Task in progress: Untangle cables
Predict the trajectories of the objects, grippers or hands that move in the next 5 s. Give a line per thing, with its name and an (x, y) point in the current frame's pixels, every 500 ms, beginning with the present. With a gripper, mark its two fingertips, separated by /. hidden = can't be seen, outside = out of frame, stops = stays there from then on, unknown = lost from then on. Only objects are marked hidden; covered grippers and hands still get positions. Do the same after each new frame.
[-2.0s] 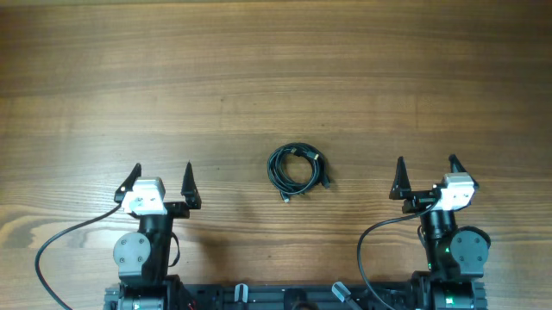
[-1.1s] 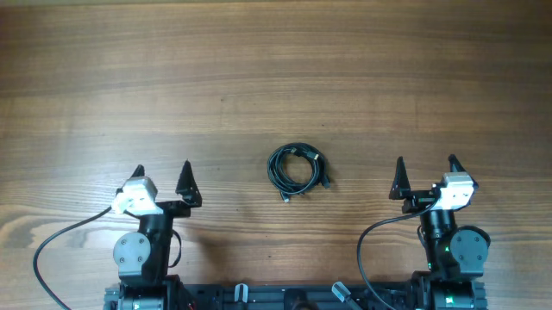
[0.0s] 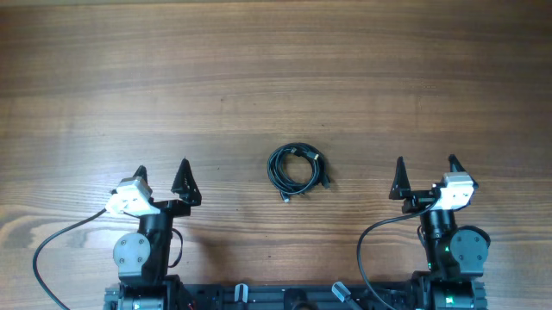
robot's left gripper: (144, 167)/(184, 160) (139, 165)/(179, 158) (136, 159)/(178, 152) (166, 136)/(204, 129) (206, 145)/(248, 140) (266, 156)/(311, 161) (287, 160)/(331, 168) (287, 160)/(331, 168) (287, 160)/(331, 168) (287, 160)/(331, 169) (284, 163)/(329, 170)

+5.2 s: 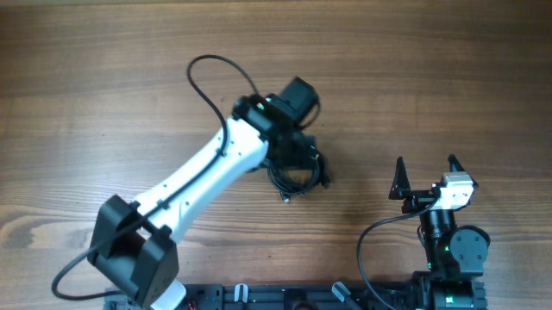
thick black cable: (298, 169) (298, 169) (298, 169) (298, 169) (298, 167) (301, 160) (305, 156) (312, 153) (315, 141) (301, 153) (307, 144)
thin coiled black cable: (296, 171) (296, 171) (296, 171) (296, 171) (296, 169) (299, 163) (304, 159) (311, 166) (314, 170) (298, 176) (312, 172)
robot's left gripper: (263, 164)/(308, 164) (250, 165)/(291, 161) (257, 164)/(297, 164) (253, 167)/(282, 164) (268, 161)/(276, 160) (272, 160)/(272, 160) (285, 155)/(285, 155) (289, 148)/(290, 148) (290, 131)/(290, 131) (286, 138)/(286, 138) (279, 133)/(279, 133)

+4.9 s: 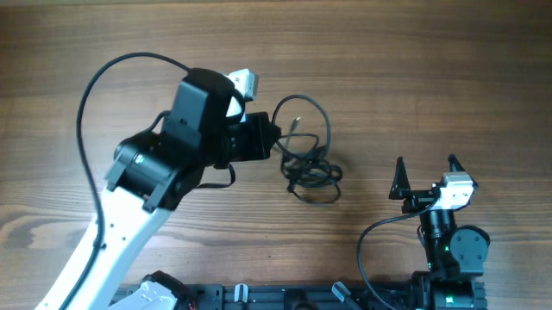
thick black cable: (306, 144) (312, 146) (331, 154) (329, 151) (310, 155) (310, 155) (310, 155) (309, 154) (308, 153) (305, 150) (300, 148)
thin coiled black cable: (311, 172) (315, 172) (333, 182) (329, 177) (311, 179) (311, 179) (311, 179) (311, 179) (311, 179) (310, 178) (308, 174)
robot's left gripper: (277, 132)/(277, 132) (287, 137)/(287, 137) (303, 138)/(303, 138) (306, 132)/(306, 132) (289, 139)/(289, 139) (288, 138)/(289, 138) (288, 137)/(289, 137) (287, 138)/(289, 138) (288, 136)/(288, 136) (274, 129)/(275, 129) (247, 127)/(247, 127)
robot's right gripper: (399, 159)/(447, 156) (399, 159)/(447, 156) (399, 159)/(447, 156) (399, 159)/(447, 156) (392, 160)/(437, 155) (392, 172)/(408, 152) (372, 121)/(386, 132) (352, 139)/(375, 152) (315, 144)/(350, 149) (297, 149)/(333, 152) (311, 154)/(350, 159)

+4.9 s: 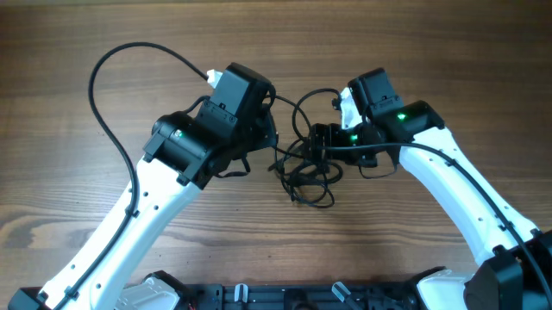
thick black cable: (302, 148) (291, 148) (289, 149) (286, 133) (278, 127) (277, 122) (303, 112) (308, 110) (307, 95) (317, 88) (348, 76)
thin coiled black cable: (308, 176) (308, 167) (306, 167) (305, 160) (282, 164) (269, 167) (304, 150) (309, 137) (312, 134) (318, 139) (319, 141)
robot's left gripper: (259, 126)/(260, 126) (227, 128)/(227, 128) (222, 129)/(223, 129) (232, 122)/(232, 122) (205, 90)/(205, 90) (275, 67)/(276, 67) (289, 91)/(289, 91) (288, 123)/(288, 123) (247, 143)/(256, 141) (229, 146)/(276, 134) (219, 145)/(267, 132)
robot's right gripper: (304, 153)/(341, 158) (325, 148)/(366, 155) (316, 148)/(356, 155) (334, 152)/(343, 154) (340, 155)/(340, 155) (300, 140)/(315, 138) (303, 127)/(322, 126) (315, 111)/(316, 111) (321, 99)/(322, 99) (322, 87)/(322, 87) (373, 29)/(372, 28)

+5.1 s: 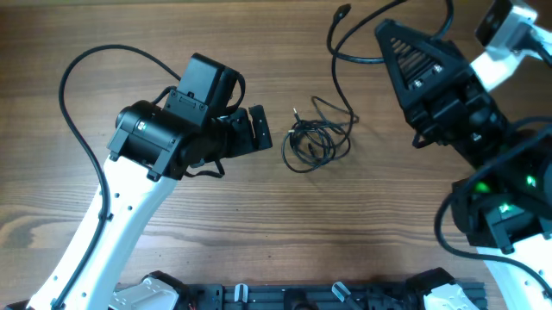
thick black cable: (355, 73) (354, 121) (342, 123) (337, 117) (335, 113) (334, 108) (331, 91) (336, 58) (409, 47) (450, 59) (490, 70)
thin coiled black cable: (319, 141) (330, 148) (332, 149) (332, 149) (332, 149) (332, 149) (333, 148) stops
robot's left gripper: (219, 145)/(266, 132) (218, 144)/(266, 131) (219, 143)/(266, 131) (219, 143)/(266, 131) (219, 143)/(266, 131) (219, 143)/(266, 131) (243, 140)/(284, 129) (256, 145)/(291, 141) (249, 148)/(281, 144) (249, 146)/(281, 142) (247, 146)/(284, 140)
robot's right gripper: (376, 28)/(376, 28) (354, 114)/(354, 115) (319, 110)/(319, 110) (309, 98)/(309, 98) (312, 100)/(312, 101) (313, 95)/(313, 95) (313, 62)/(313, 62) (342, 22)/(342, 22) outside outside (506, 2)/(521, 16)

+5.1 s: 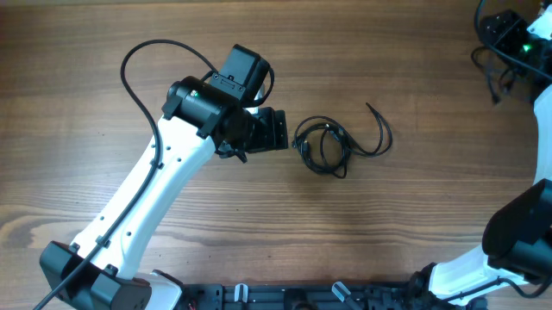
thick black cable: (499, 72) (483, 97) (468, 122) (468, 122) (473, 121) (469, 80) (462, 29) (452, 53) (469, 58) (491, 67) (485, 69)
robot's right gripper: (485, 19)/(506, 37) (439, 69)/(455, 104) (413, 84)/(433, 119) (441, 91)/(469, 124) (480, 129)/(502, 160) (465, 135)/(474, 147) (465, 25)/(468, 38) (462, 57)/(489, 87) (453, 87)/(454, 88) outside (460, 26)/(467, 38)

